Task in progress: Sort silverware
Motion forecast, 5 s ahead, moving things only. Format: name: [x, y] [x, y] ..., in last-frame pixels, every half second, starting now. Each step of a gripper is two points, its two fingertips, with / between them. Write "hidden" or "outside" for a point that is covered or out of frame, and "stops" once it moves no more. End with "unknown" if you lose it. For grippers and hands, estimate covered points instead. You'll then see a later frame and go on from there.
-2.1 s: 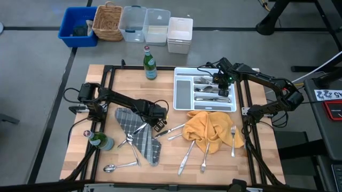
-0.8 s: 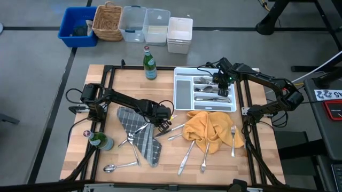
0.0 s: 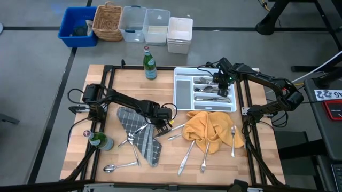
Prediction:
robot's left gripper: [161, 121]/[162, 124] [161, 122]/[162, 124] [159, 120]/[159, 120] [158, 117]/[159, 118] [160, 120]/[160, 120] [160, 121]/[160, 122] [161, 117]/[163, 121] [160, 118]/[162, 122] [160, 120]/[160, 121] [160, 122]/[161, 123] [167, 124]/[167, 125]
robot's right gripper: [219, 87]/[220, 85] [217, 84]/[218, 82] [214, 70]/[215, 68] [221, 72]/[222, 70] [224, 83]/[225, 81] [220, 86]/[221, 84] [215, 85]/[215, 83] stops

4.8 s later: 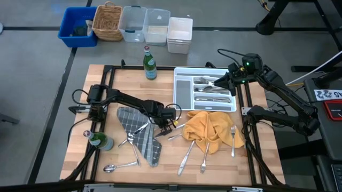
silver table knife: [166, 124] [169, 124] [179, 118] [191, 98] [200, 85] [204, 83] stops
robot's left gripper: [165, 123]/[165, 124] [170, 123]/[171, 124] [180, 114]/[181, 115] [194, 94]/[195, 95] [202, 84]/[202, 84] stops
robot's right gripper: [214, 85]/[215, 83] [214, 85]/[215, 83] [214, 85]/[215, 83] [216, 82]/[217, 82] [215, 78]/[216, 78] [210, 80]/[212, 79] [202, 83]/[203, 82] [205, 86]/[206, 85] [207, 82]/[209, 81] [205, 82]/[206, 81] [200, 82]/[202, 81]

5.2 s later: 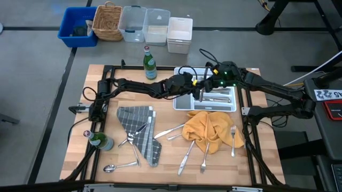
silver table knife: [204, 85] [206, 84] [211, 92] [212, 98] stops
robot's left gripper: [203, 84]/[204, 85] [203, 88]/[204, 89] [202, 89]/[202, 89] [190, 88]/[190, 90] [163, 82]/[163, 83] [146, 87]/[146, 88] [136, 85]/[136, 87] [137, 89]/[137, 91] [136, 91]/[136, 93] [137, 93]/[137, 95] [137, 95]/[137, 96]
robot's right gripper: [201, 82]/[202, 82] [203, 82]/[203, 82] [212, 86]/[212, 86] [215, 94]/[215, 94] [212, 97]/[213, 97] [214, 95]/[214, 94] [220, 104]/[221, 103] [231, 118]/[232, 118] [235, 131]/[237, 130] [231, 133]/[236, 132] [232, 138]/[237, 137]

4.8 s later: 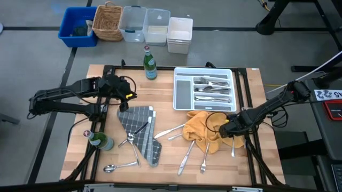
silver fork: [233, 141] [233, 141] [233, 142] [232, 146] [228, 148] [224, 150] [220, 128] [216, 98] [215, 84] stops
robot's right gripper: [230, 136]/[235, 136] [231, 139]/[235, 138] [231, 140]/[232, 140] [230, 142]/[230, 142] [226, 146]/[227, 146] [220, 147]/[221, 146] [211, 118]/[211, 118] [216, 84]/[216, 84] [215, 76]/[215, 76] [213, 81]/[213, 81] [214, 81]/[214, 78]

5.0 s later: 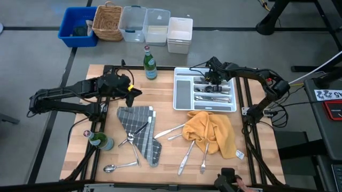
robot's left gripper: [141, 92]/[142, 93] [150, 114]/[151, 115] [166, 115]/[166, 117] [177, 119]/[177, 120] [179, 122]/[179, 124] [177, 127]/[178, 128] [177, 125]/[177, 127] [175, 126]/[176, 130] [174, 126]/[175, 131] stops
robot's right gripper: [214, 81]/[214, 78] [219, 79]/[220, 75] [214, 76]/[215, 73] [204, 70]/[206, 67] [204, 70]/[205, 67] [205, 72]/[206, 69] stops

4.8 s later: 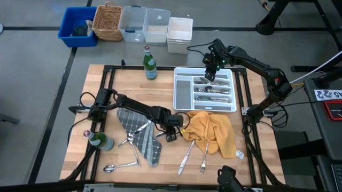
silver table knife: [170, 131] [170, 130] [169, 129] [169, 129] [171, 128] [174, 126] [174, 125] [174, 125] [172, 124] stops
robot's left gripper: [173, 127]/[173, 131] [171, 128]/[172, 131] [169, 127]/[169, 128] [170, 126]/[170, 127] [172, 125]/[173, 127] [175, 123]/[175, 124] [175, 123]/[176, 124] [175, 119]/[178, 123] [174, 120]/[177, 124] [169, 120]/[170, 123] [167, 124]/[167, 127]
robot's right gripper: [206, 72]/[207, 69] [206, 72]/[207, 69] [206, 72]/[207, 69] [206, 73]/[208, 70] [207, 74]/[208, 71] [208, 75]/[209, 72] [208, 75]/[209, 72] [208, 75]/[209, 72] [206, 76]/[206, 73] [214, 75]/[215, 71] [215, 81]/[215, 78]

